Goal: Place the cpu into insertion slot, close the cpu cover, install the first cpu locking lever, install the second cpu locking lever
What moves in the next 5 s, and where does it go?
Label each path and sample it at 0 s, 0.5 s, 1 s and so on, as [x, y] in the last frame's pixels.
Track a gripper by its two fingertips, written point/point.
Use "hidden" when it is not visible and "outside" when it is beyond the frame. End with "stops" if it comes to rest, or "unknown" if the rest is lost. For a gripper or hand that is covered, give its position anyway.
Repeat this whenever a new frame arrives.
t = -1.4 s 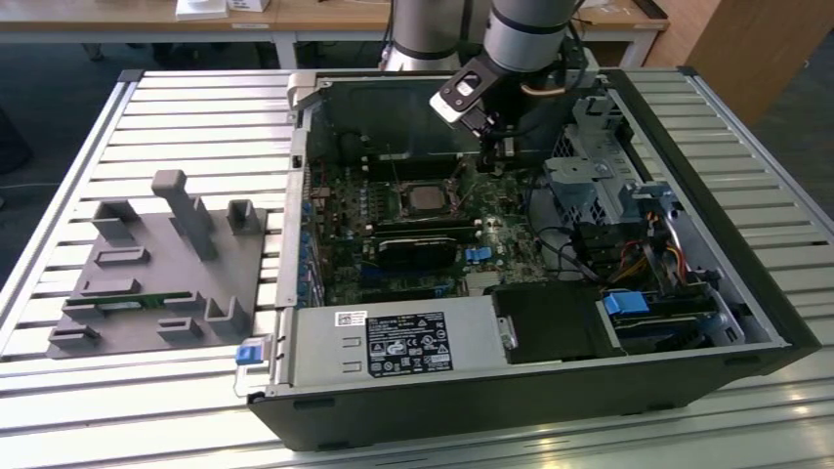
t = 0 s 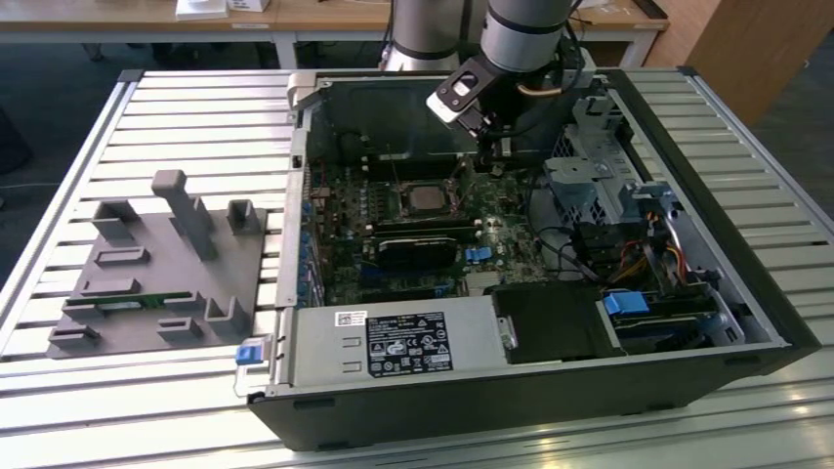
gripper: [480, 179]/[480, 178] [480, 179]/[480, 178] [479, 179]/[479, 178] [477, 179]/[477, 179] [475, 179]/[475, 179] [472, 179]/[472, 179] [470, 179]/[470, 179] [467, 180]/[466, 179] [463, 180]/[463, 179] [460, 180]/[460, 180] [456, 181]/[456, 181]

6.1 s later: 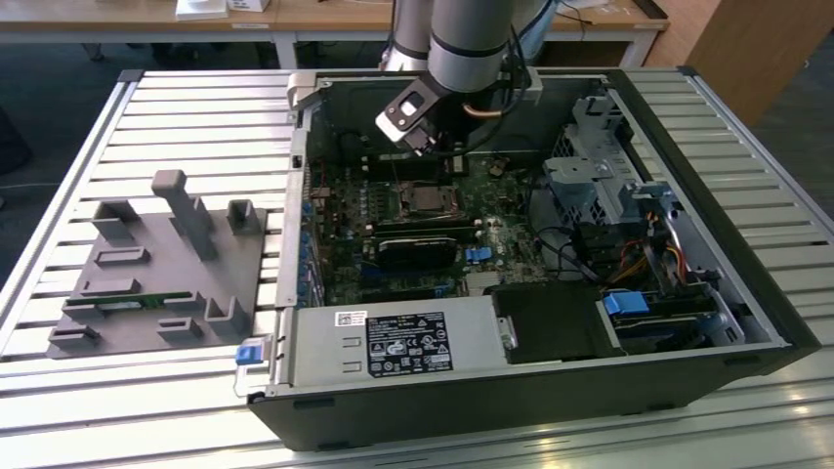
metal CPU locking lever: [437, 168] [435, 170] [433, 172] [432, 174] [430, 176] [429, 179] stops
gripper: [443, 191]/[443, 191] [436, 193]/[436, 193] [432, 194]/[432, 194] [426, 196]/[426, 196] [422, 199]/[422, 198] stops

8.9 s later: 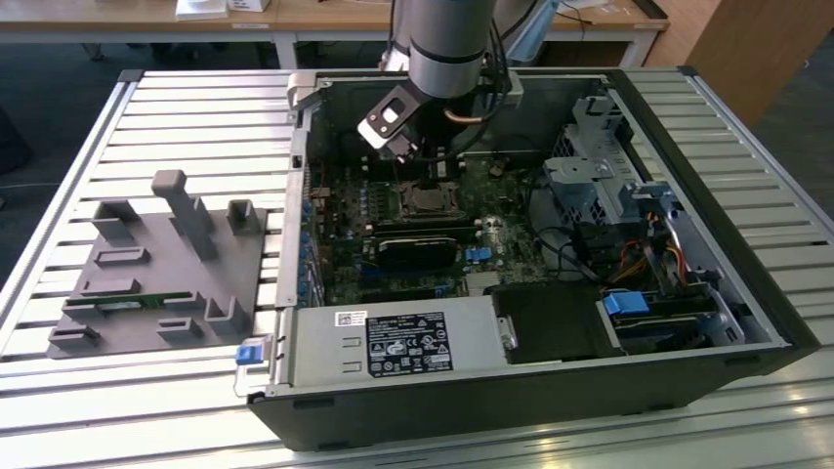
gripper: [428, 196]/[428, 195] [428, 194]/[428, 194] [428, 192]/[428, 191] [428, 189]/[428, 189] [429, 186]/[428, 186] [429, 183]/[429, 182] stops

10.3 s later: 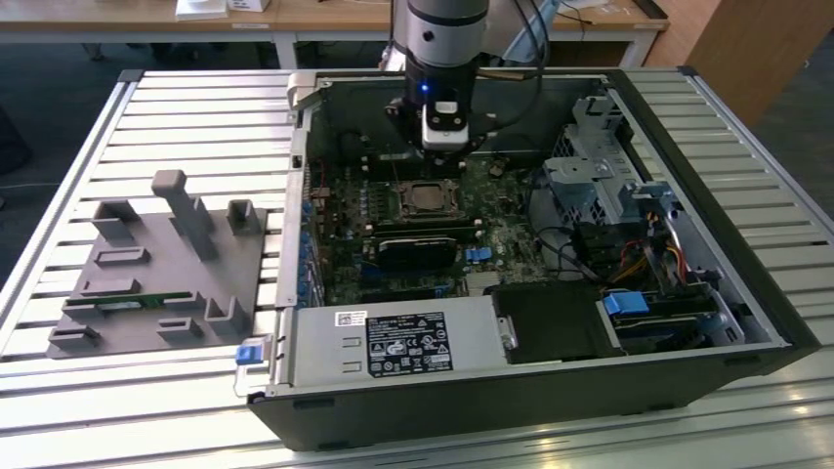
gripper: [430, 182]/[430, 182] [430, 183]/[429, 182] [429, 183]/[428, 183] [428, 184]/[428, 183] [427, 184]/[427, 184] [427, 184]/[426, 184] [426, 185]/[426, 185] [424, 185]/[423, 185] [415, 185]/[415, 185] [412, 183]/[411, 183] [402, 183]/[401, 183]

